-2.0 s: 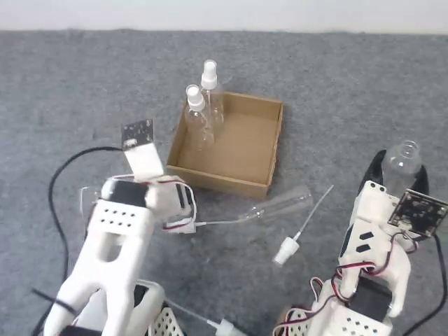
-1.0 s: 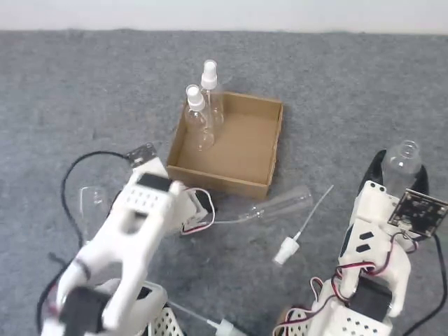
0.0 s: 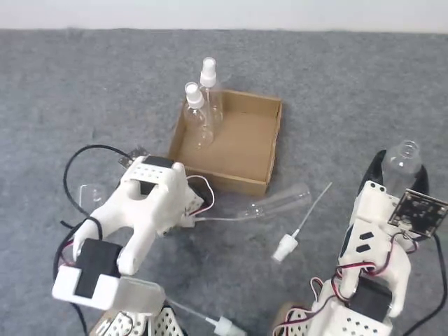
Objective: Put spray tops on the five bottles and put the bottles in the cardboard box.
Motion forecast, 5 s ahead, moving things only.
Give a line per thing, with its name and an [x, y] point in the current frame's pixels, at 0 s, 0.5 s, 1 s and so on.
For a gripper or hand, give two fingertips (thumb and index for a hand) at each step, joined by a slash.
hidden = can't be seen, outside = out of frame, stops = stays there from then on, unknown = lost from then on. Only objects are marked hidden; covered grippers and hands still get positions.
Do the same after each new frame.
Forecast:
clear plastic bottle: [399, 175] [399, 175] [398, 175] [398, 175] [365, 172] [333, 172] [303, 181] [266, 197] [243, 209] stops
white spray top with tube: [194, 220] [188, 226] [181, 235] [180, 225] [173, 196] [168, 179] [155, 179] [141, 176] [127, 179] [128, 180] [132, 180]
clear plastic bottle: [277, 203] [294, 223] stops
white spray top with tube: [295, 234] [305, 244] [318, 266] stops
left gripper: [170, 230]/[204, 206] [169, 221]/[186, 209] [165, 228]/[182, 217] [163, 216]/[179, 207] [156, 187]/[173, 173] [147, 169]/[165, 152] [130, 168]/[147, 148] [114, 169]/[127, 147] [102, 171]/[111, 150] [102, 173]/[112, 152] [106, 173]/[117, 152]
right gripper: [384, 150]/[423, 165] [384, 150]/[423, 165] [384, 150]/[423, 165] [384, 150]/[422, 165] [346, 150]/[385, 156] [311, 154]/[350, 153] [278, 170]/[314, 160] [244, 195]/[274, 176] [224, 213]/[247, 186] [223, 213]/[245, 185] [220, 214]/[242, 186]

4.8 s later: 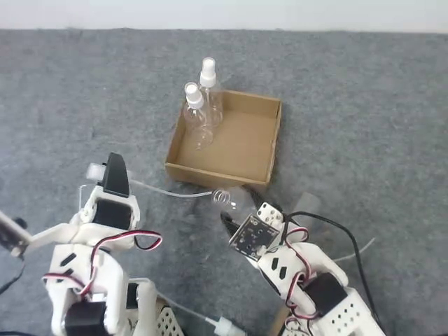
clear plastic bottle: [241, 209] [239, 210] [237, 211] [236, 212] [236, 212] [235, 212] [235, 212] [238, 209] [256, 196] [291, 176] [299, 171]
white spray top with tube: [128, 180] [138, 181] [165, 180] [187, 190] [204, 198] [204, 197] [206, 196] [215, 191] [242, 176] [288, 149] [302, 142]
left gripper: [102, 174]/[112, 153] [112, 173]/[125, 152] [143, 170]/[158, 150] [167, 174]/[199, 161] [186, 176]/[232, 170] [187, 172]/[232, 164] [193, 173]/[237, 166] [182, 170]/[226, 160] [152, 165]/[198, 151] [126, 167]/[178, 155] [122, 172]/[178, 172]
right gripper: [222, 213]/[244, 185] [218, 215]/[240, 187] [215, 219]/[236, 190] [215, 220]/[236, 192] [216, 221]/[235, 192] [215, 222]/[234, 192] [214, 220]/[234, 191] [216, 212]/[240, 185] [235, 193]/[265, 174] [268, 165]/[304, 159] [278, 157]/[315, 156]

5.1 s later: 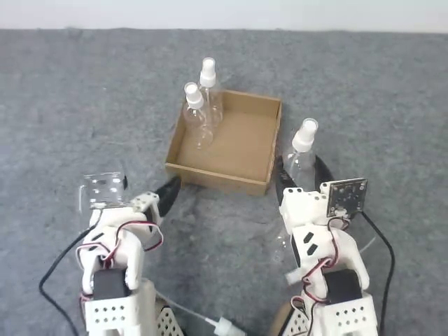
clear plastic bottle: [300, 170] [300, 170] [300, 170] [300, 170] [299, 170] [299, 170] [262, 169] [253, 158] [253, 132] [252, 112] [253, 107]
white spray top with tube: [303, 141] [303, 142] [303, 142] [303, 142] [303, 142] [302, 142] [266, 143] [258, 136] [254, 110] [250, 88] [251, 83]
white spray top with tube: [213, 322] [213, 322] [213, 322] [220, 295] [232, 239] [238, 202] stops
left gripper: [122, 173]/[179, 176] [123, 194]/[184, 201] [125, 207]/[187, 215] stops
right gripper: [279, 156]/[316, 155] [279, 156]/[316, 155] [279, 156]/[316, 155] [279, 156]/[316, 155] [278, 156]/[315, 155] [278, 156]/[315, 155] [240, 157]/[281, 145] [231, 146]/[275, 131] [230, 118]/[270, 104] [231, 98]/[266, 87] [234, 93]/[266, 84]
human hand: outside outside outside [210, 299]/[207, 268] [220, 274]/[226, 231] outside outside outside outside outside outside

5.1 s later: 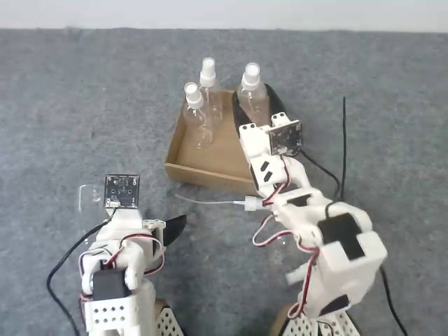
clear plastic bottle: [253, 106] [252, 108] [251, 110] [253, 113] [254, 115] [255, 117] stops
white spray top with tube: [251, 83] [249, 85] [248, 87] [251, 89] [254, 92] [257, 94] stops
right gripper: [234, 92]/[266, 84] [233, 94]/[263, 86] [232, 96]/[262, 88] [233, 96]/[266, 88] [234, 96]/[270, 88] [236, 99]/[273, 90] [238, 106]/[274, 97] [238, 111]/[275, 102] [240, 115]/[278, 106] [244, 120]/[283, 110] [247, 128]/[287, 118]

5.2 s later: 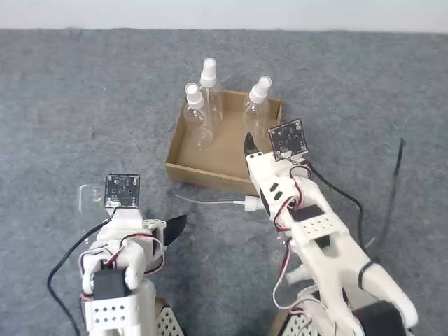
right gripper: [249, 132]/[288, 123] [266, 136]/[308, 131] [274, 163]/[315, 153] [283, 198]/[322, 183] [290, 210]/[326, 193] [294, 225]/[319, 200] [298, 237]/[311, 203] [301, 242]/[302, 203] [300, 243]/[300, 203] [300, 244]/[298, 204] [298, 242]/[293, 196]

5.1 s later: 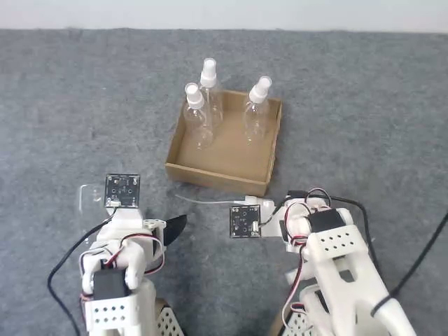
clear plastic bottle: hidden hidden [294, 228] [290, 228] [286, 227] [286, 227] [283, 222] hidden [280, 203] [281, 195] [277, 191]
right gripper: [298, 242]/[292, 195] [297, 240]/[296, 205] [293, 242]/[300, 210] [287, 242]/[293, 211] [282, 242]/[286, 212] [281, 242]/[285, 213] [280, 237]/[283, 209] [267, 228]/[288, 204] [256, 204]/[289, 183] [252, 191]/[288, 170] [250, 185]/[285, 165]

